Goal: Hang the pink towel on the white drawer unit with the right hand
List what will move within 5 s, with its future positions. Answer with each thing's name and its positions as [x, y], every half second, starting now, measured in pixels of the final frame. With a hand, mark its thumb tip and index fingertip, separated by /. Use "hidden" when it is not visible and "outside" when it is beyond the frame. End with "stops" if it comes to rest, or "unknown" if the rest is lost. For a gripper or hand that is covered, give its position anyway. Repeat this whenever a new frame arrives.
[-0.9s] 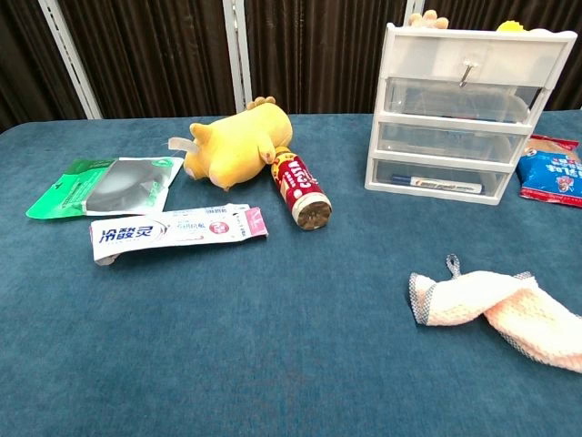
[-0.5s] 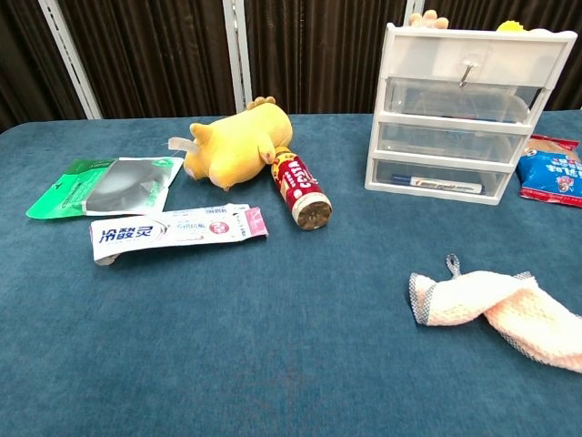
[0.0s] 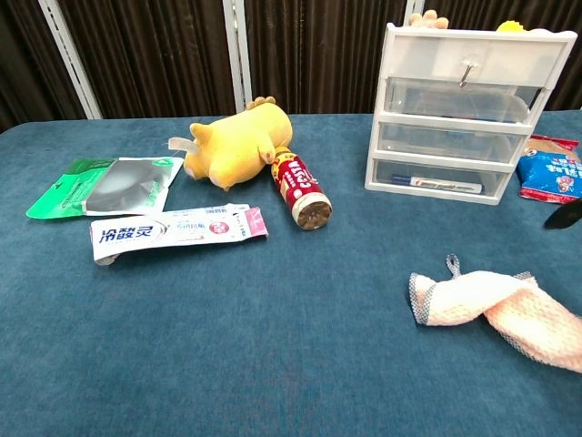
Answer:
pink towel: [507, 311] [507, 312] [510, 316] [512, 232] [519, 159] [502, 130] [487, 111] [487, 112] [491, 116] [495, 120] [495, 132]
right robot hand: [580, 323]/[546, 226] [543, 345]/[523, 266] [510, 325]/[506, 277] [518, 239]/[516, 194] [520, 161]/[524, 116] [492, 127]/[501, 84] [472, 108]/[480, 68] [471, 108]/[479, 69] [476, 112]/[484, 73] [479, 115]/[487, 77] [479, 127]/[486, 89]

